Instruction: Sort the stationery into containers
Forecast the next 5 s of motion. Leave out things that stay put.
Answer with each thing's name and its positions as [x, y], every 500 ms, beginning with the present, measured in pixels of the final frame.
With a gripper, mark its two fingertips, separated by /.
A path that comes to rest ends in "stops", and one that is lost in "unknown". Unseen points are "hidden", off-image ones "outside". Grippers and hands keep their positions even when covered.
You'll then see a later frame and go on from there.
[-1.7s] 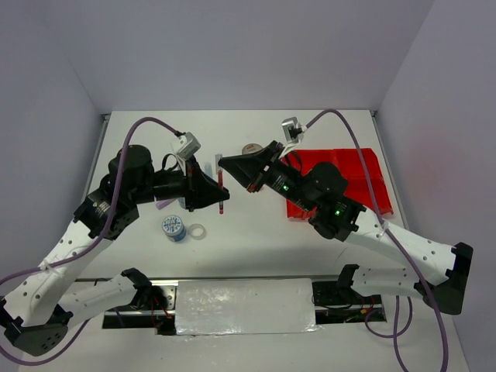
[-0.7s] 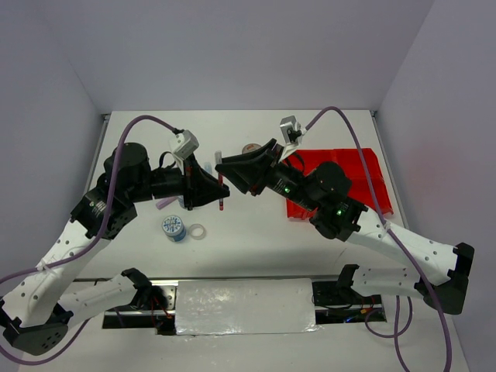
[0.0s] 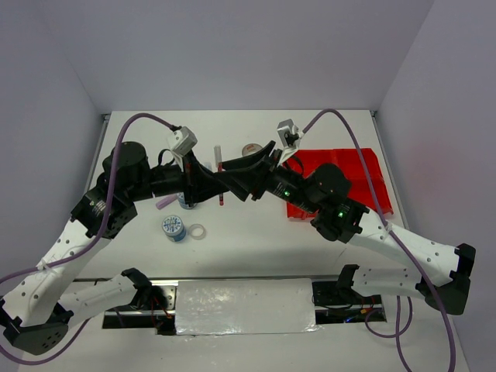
robot's right gripper: [213, 173]/[220, 164] [213, 177]/[220, 166] [216, 173]/[223, 159] [211, 161]/[214, 146] [210, 155]/[210, 153] [214, 154]/[215, 152] [217, 153]/[218, 149] [216, 147]/[217, 144] [215, 148]/[216, 145] [218, 146]/[219, 143] [216, 152]/[218, 149]

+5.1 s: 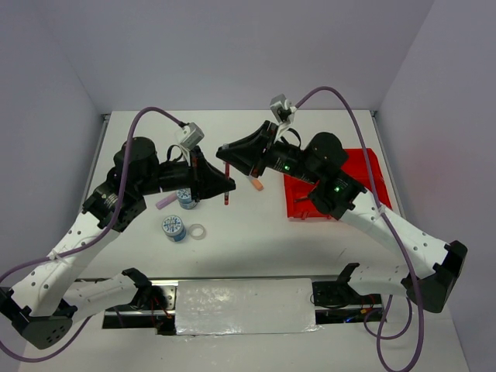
red pen: [226, 174] [226, 176] [225, 187] [222, 188] [218, 186] [211, 184] [211, 184] [196, 144] [208, 158] [216, 181] [218, 181]
robot's left gripper: [234, 182]/[235, 184] [235, 180]/[236, 182] [229, 189]/[231, 191] [226, 193]/[228, 194] [224, 188]/[226, 189] [217, 187]/[219, 189] [216, 187]/[218, 189] [207, 143]/[209, 145] [220, 164]/[221, 166] [225, 188]/[226, 190] [228, 188]/[228, 190]
robot's right gripper: [217, 152]/[218, 149] [218, 153]/[220, 150] [219, 167]/[221, 164] [221, 172]/[222, 170] [214, 179]/[215, 178] [204, 179]/[205, 178] [206, 183]/[210, 172] [215, 222]/[217, 208] [230, 164]/[233, 145] [220, 157]/[219, 142] [218, 159]/[216, 147]

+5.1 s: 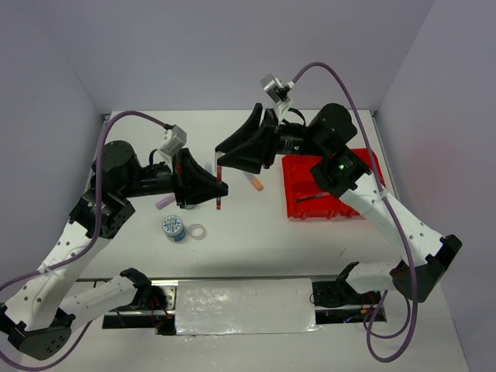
red pen: [219, 181] [222, 182] [224, 186] [222, 186] [219, 179] [218, 180] [221, 181] [233, 170] [300, 171] [310, 176] [313, 184]
robot's left gripper: [228, 188]/[228, 190] [228, 187]/[229, 189] [231, 193]/[232, 195] [232, 194]/[233, 196] [227, 184]/[228, 187] [229, 189]/[229, 191] [230, 190]/[230, 192] [231, 174]/[239, 191] [192, 153]/[217, 152] [170, 157]/[197, 155] [173, 167]/[199, 166]
robot's right gripper: [217, 159]/[215, 148] [213, 154]/[213, 154] [221, 166]/[222, 165] [219, 163]/[219, 162] [212, 194]/[209, 185] [217, 182]/[217, 170] [214, 175]/[214, 169] [228, 161]/[228, 160] [304, 159]/[305, 160] [316, 169]/[317, 170] [324, 177]/[324, 178]

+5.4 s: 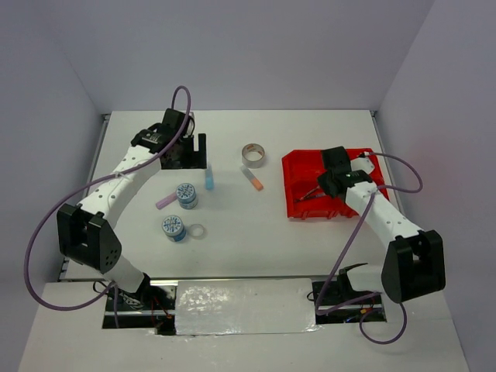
orange highlighter: [253, 178] [253, 178] [253, 178] [253, 178] [253, 178] [253, 177] [258, 165] [262, 153] [297, 158] [310, 163] [311, 164]
robot's left gripper: [178, 167]/[204, 166] [182, 164]/[207, 164] [180, 161]/[206, 160] [175, 159]/[202, 158] [165, 162]/[192, 157] [160, 178]/[188, 174] [170, 177]/[196, 176] [171, 175]/[198, 175] [174, 167]/[200, 165] [190, 145]/[215, 141] [194, 164]/[214, 162]
robot's right gripper: [325, 184]/[325, 184] [321, 189]/[322, 190] [314, 183]/[324, 198] [317, 157]/[332, 176] [296, 153]/[318, 162] [245, 179]/[264, 172] [243, 190]/[255, 182] [237, 183]/[241, 181] [302, 157]/[306, 161] [299, 147]/[313, 166] [304, 125]/[325, 142]

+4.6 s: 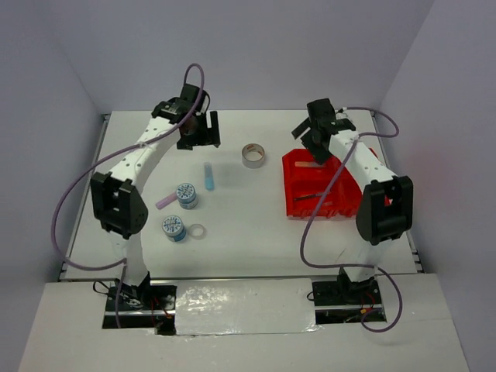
blue highlighter: [208, 176] [203, 182] [216, 180] [244, 161] [247, 160] [286, 157] [312, 167] [307, 171] stops
robot's left gripper: [192, 148]/[216, 145] [195, 179]/[211, 177] [214, 183]/[218, 183] [246, 157]/[249, 158] [249, 164]/[252, 164] [212, 143]/[235, 143] [128, 182]/[153, 169] [131, 197]/[155, 184] [145, 204]/[165, 194] [147, 206]/[167, 198] [152, 199]/[173, 192]
robot's right gripper: [298, 139]/[314, 158] [303, 129]/[325, 145] [291, 135]/[312, 148] [262, 145]/[279, 157] [246, 146]/[251, 150] [290, 142]/[293, 145] [324, 161]/[325, 165] [316, 145]/[324, 160] [298, 120]/[312, 135] [290, 123]/[306, 134] [286, 127]/[302, 137]

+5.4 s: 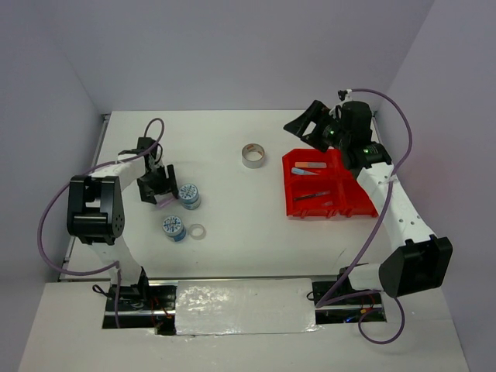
purple highlighter: [168, 200] [164, 198] [163, 177] [200, 160] [229, 157] [264, 157] [315, 159] [311, 166] [308, 170] stops
robot's left gripper: [155, 202]/[176, 197] [158, 202]/[166, 201] [160, 197]/[166, 196] [213, 158]/[219, 159] [229, 161]/[234, 162] [214, 153]/[236, 157] [185, 167]/[212, 167] [171, 176]/[198, 174] [123, 188]/[149, 173] [119, 189]/[144, 173] [126, 187]/[152, 173]
robot's right gripper: [285, 126]/[301, 137] [283, 126]/[299, 136] [271, 128]/[287, 137] [222, 133]/[236, 138] [221, 134]/[230, 137] [252, 138]/[255, 140] [333, 155]/[335, 159] [323, 150]/[332, 167] [227, 142]/[252, 144] [178, 190]/[199, 177] [181, 203]/[199, 190]

